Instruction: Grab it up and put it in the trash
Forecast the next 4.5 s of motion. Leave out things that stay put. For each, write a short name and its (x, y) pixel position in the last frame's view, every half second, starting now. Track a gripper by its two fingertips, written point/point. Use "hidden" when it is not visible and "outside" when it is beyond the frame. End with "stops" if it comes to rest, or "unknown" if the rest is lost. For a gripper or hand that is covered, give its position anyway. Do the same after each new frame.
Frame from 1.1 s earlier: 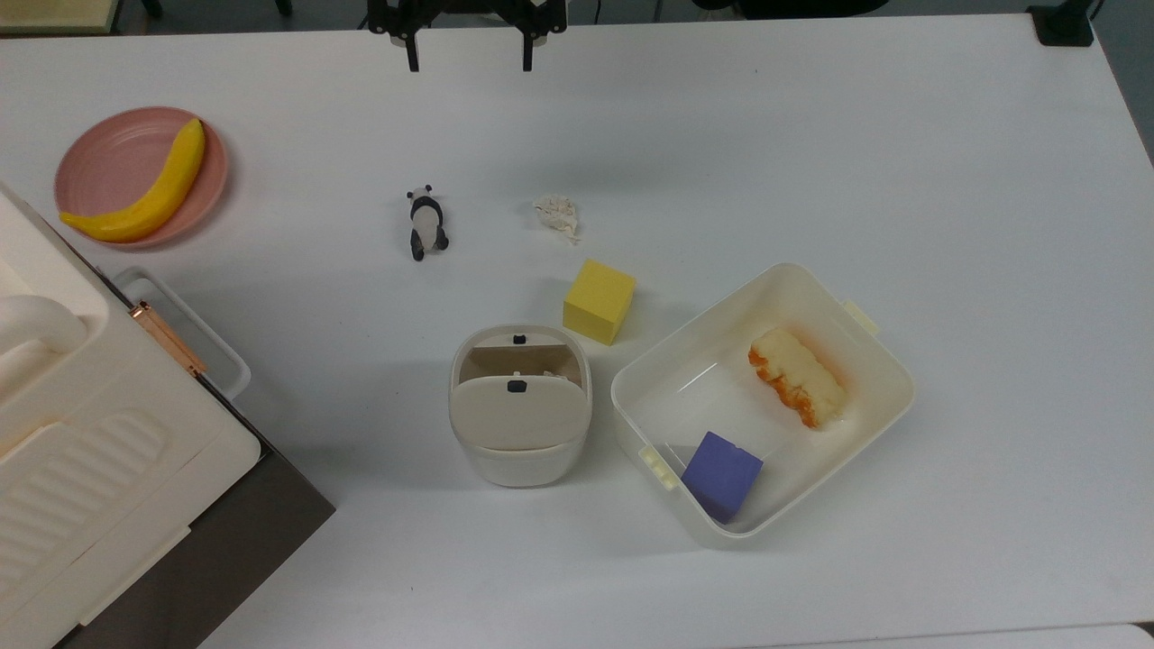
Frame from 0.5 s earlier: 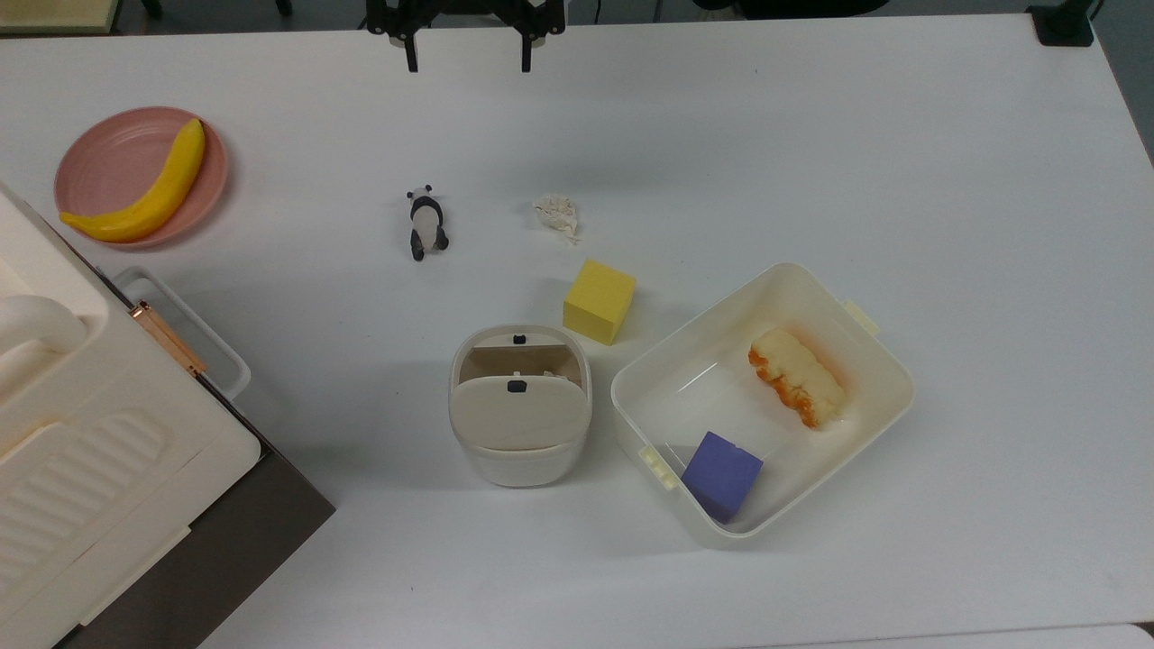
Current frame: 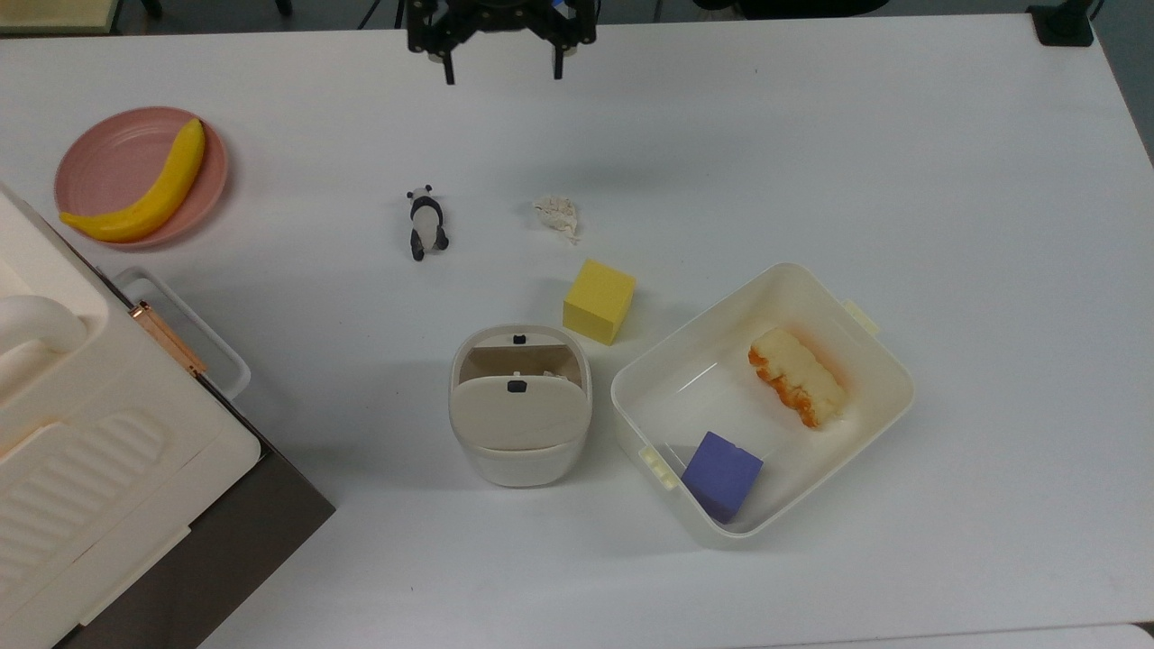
crumpled white paper: (557, 218) (557, 218) (557, 218) hidden hidden (541, 240) (501, 287) hidden hidden hidden
gripper: (457, 76)/(553, 71) (516, 133)/(600, 122) (539, 198)/(613, 185) (538, 212)/(589, 202) (557, 210)/(569, 208) (542, 232)/(554, 231) (482, 279)/(501, 278) (459, 341)/(521, 338) (454, 294)/(526, 291) (421, 132)/(520, 133)

